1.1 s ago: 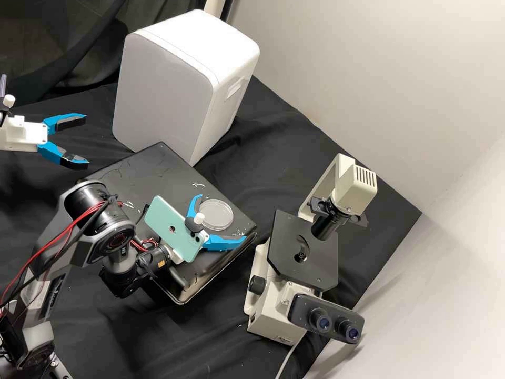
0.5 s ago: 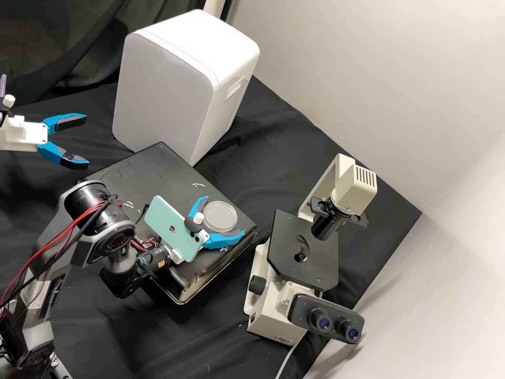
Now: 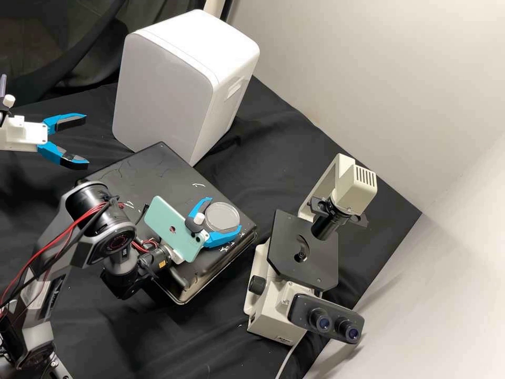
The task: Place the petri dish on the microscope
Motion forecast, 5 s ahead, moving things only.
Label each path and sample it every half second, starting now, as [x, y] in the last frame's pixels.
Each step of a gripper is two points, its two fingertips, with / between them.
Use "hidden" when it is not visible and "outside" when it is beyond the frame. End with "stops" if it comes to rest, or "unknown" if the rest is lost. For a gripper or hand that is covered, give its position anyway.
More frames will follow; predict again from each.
clear petri dish: [223, 217] [223, 217] [225, 226] [232, 234] [241, 238] [251, 241] [267, 240] [279, 244] [285, 248] [293, 250] [305, 256]
right gripper: [212, 199]/[241, 227] [213, 200]/[241, 227] [217, 207]/[244, 237] [225, 213]/[250, 246] [235, 216]/[258, 252] [246, 218]/[269, 257] [261, 217]/[284, 256] [275, 221]/[297, 260] [280, 226]/[302, 263] [288, 227]/[309, 265] [302, 232]/[320, 273]

